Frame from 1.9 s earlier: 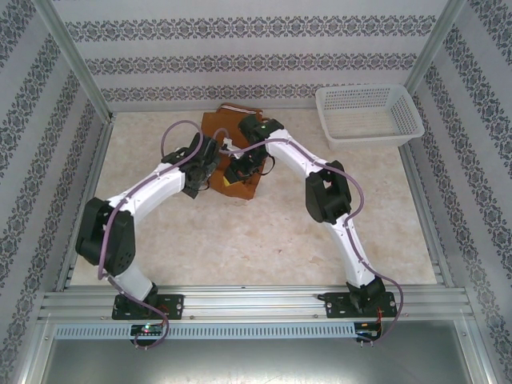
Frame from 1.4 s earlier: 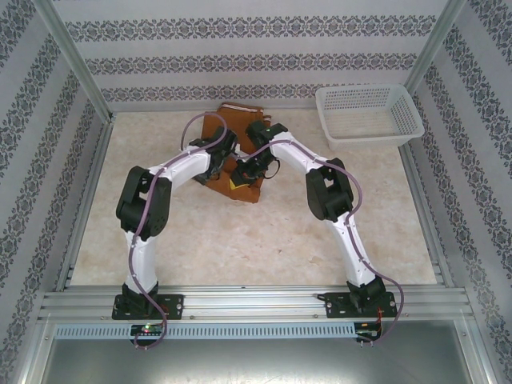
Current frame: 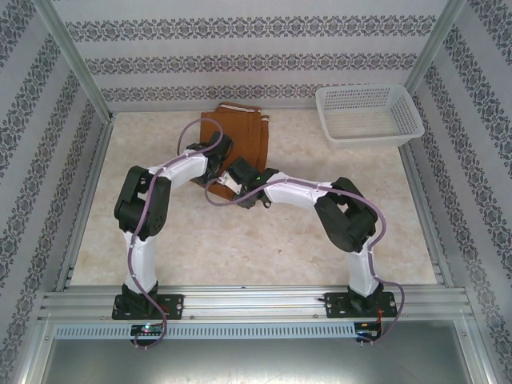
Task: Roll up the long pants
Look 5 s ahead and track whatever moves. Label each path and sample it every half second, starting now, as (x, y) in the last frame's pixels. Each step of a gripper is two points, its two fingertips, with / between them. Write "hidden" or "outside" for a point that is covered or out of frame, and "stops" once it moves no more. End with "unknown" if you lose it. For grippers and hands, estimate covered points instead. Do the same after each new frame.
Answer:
brown long pants: (233, 152) (223, 156) (215, 161) (208, 168) (209, 170) (209, 170) (209, 170) (207, 169) (206, 167) (206, 169) (206, 175)
robot's left gripper: (201, 176)/(204, 173) (196, 181)/(199, 177) (190, 186)/(193, 183) (183, 201)/(186, 197) (183, 203)/(186, 199) (184, 203)/(186, 199) (184, 203)/(187, 199) (177, 207)/(189, 189) (172, 194)/(188, 169) (178, 196)/(194, 171) (185, 196)/(201, 171)
robot's right gripper: (242, 198)/(248, 190) (242, 191)/(244, 189) (236, 196)/(238, 194) (229, 201)/(231, 199) (234, 202)/(246, 193) (227, 226)/(236, 204) (223, 212)/(227, 191) (221, 195)/(222, 194) (226, 185)/(227, 184) (227, 193)/(227, 192) (223, 200)/(224, 200)

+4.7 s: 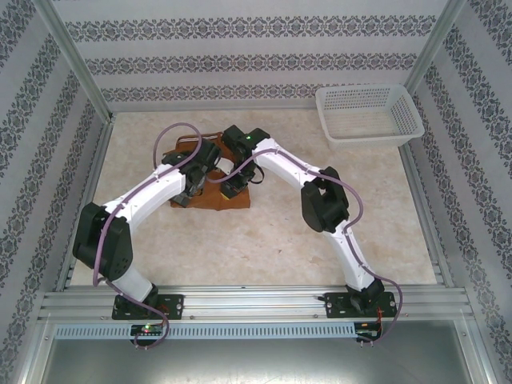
brown long pants: (208, 173) (204, 176) (203, 179) (201, 181) (202, 180) (203, 179) (204, 177) (201, 174) (194, 168) (199, 171) (206, 182)
robot's left gripper: (181, 196)/(197, 171) (184, 197)/(201, 173) (180, 205)/(191, 179) (169, 211)/(175, 184) (172, 201)/(172, 200) (173, 202)/(173, 200) (176, 203)/(177, 201) (173, 203)/(173, 201) (168, 208)/(174, 191) (173, 200)/(183, 174) (169, 190)/(182, 165)
robot's right gripper: (226, 197)/(227, 197) (221, 203)/(222, 202) (219, 207)/(220, 207) (212, 209)/(213, 209) (213, 209)/(219, 207) (215, 211)/(226, 202) (220, 214)/(228, 196) (214, 215)/(218, 197) (215, 201)/(215, 200) (219, 193)/(220, 192) (208, 204)/(209, 202)

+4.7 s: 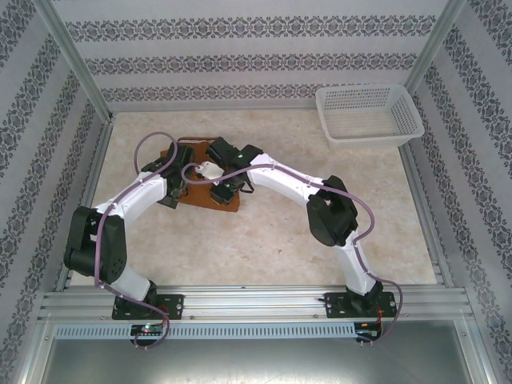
brown long pants: (202, 174) (208, 186) (209, 184) (209, 182) (209, 180) (208, 178) (207, 176) (206, 173) (205, 170) (207, 171) (210, 171)
robot's left gripper: (171, 197)/(183, 171) (168, 193)/(181, 167) (171, 202)/(184, 177) (191, 186)/(191, 186) (188, 189)/(188, 189) (186, 191)/(186, 191) (184, 187)/(184, 187) (185, 187)/(185, 187) (182, 187)/(193, 163) (157, 175)/(168, 147) (158, 188)/(168, 161)
robot's right gripper: (218, 199)/(219, 197) (202, 205)/(203, 204) (205, 206)/(206, 205) (205, 202)/(206, 201) (203, 202)/(205, 202) (214, 215)/(228, 201) (197, 226)/(205, 204) (200, 205)/(201, 189) (202, 196)/(203, 194) (209, 195)/(210, 192) (209, 183)/(211, 181)

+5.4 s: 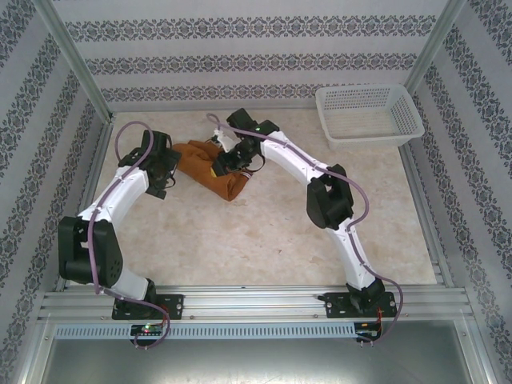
brown long pants: (213, 169) (220, 161) (227, 154) (232, 151) (231, 158) (223, 172) (216, 180) (210, 184) (207, 185) (206, 186) (197, 191)
robot's left gripper: (163, 188)/(174, 161) (174, 173)/(185, 147) (203, 144)/(214, 120) (215, 139)/(226, 121) (218, 141)/(220, 140) (204, 159)/(206, 159) (189, 174)/(192, 174) (181, 176)/(183, 176) (179, 177)/(181, 177) (178, 176)/(180, 176) (174, 173)/(176, 173)
robot's right gripper: (216, 175)/(219, 174) (230, 170)/(232, 171) (232, 167)/(234, 168) (236, 163)/(238, 164) (239, 168)/(241, 169) (233, 183)/(235, 184) (228, 186)/(245, 185) (251, 139)/(268, 140) (235, 161)/(249, 163) (218, 171)/(231, 175) (202, 185)/(216, 188)

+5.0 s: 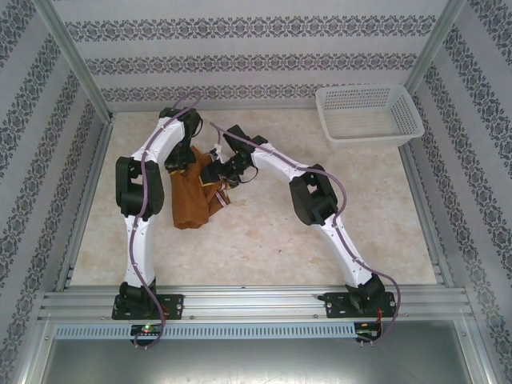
brown long pants: (197, 191) (193, 192) (188, 193) (184, 195) (188, 182) (198, 159) (213, 122) (253, 53) (319, 75) (366, 94) (364, 103)
robot's left gripper: (174, 173)/(176, 173) (174, 173)/(177, 173) (172, 175)/(174, 175) (171, 176)/(173, 175) (160, 166)/(183, 153) (139, 144)/(164, 125) (135, 153)/(161, 135) (130, 155)/(154, 136) (132, 155)/(156, 137) (138, 159)/(161, 142) (131, 158)/(154, 141)
robot's right gripper: (202, 185)/(216, 188) (198, 184)/(213, 189) (185, 191)/(200, 196) (186, 193)/(199, 194) (187, 192)/(189, 192) (195, 174)/(196, 176) (222, 126)/(223, 128) (266, 51)/(266, 53) (334, 83)/(335, 85) (367, 94)/(367, 96) (364, 105)/(365, 108)

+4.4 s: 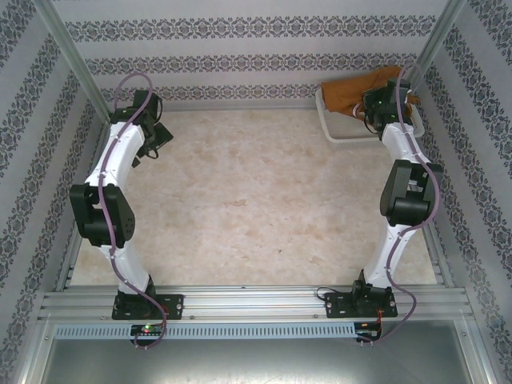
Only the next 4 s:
brown long pants: (366, 92) (364, 101) (362, 111) stops
robot's left gripper: (137, 159)/(160, 142) (132, 158)/(155, 141) (129, 159)/(152, 141) (131, 165)/(153, 146) (134, 167)/(157, 149) (137, 187)/(164, 178) (136, 187)/(164, 181) (147, 185)/(174, 183) (146, 183)/(173, 181)
robot's right gripper: (366, 95)/(367, 97) (365, 99)/(366, 102) (362, 109)/(364, 116) (367, 87)/(375, 107) (342, 114)/(359, 127) (336, 174)/(364, 178) (333, 174)/(361, 175) (333, 179)/(361, 180) (332, 175)/(359, 175)

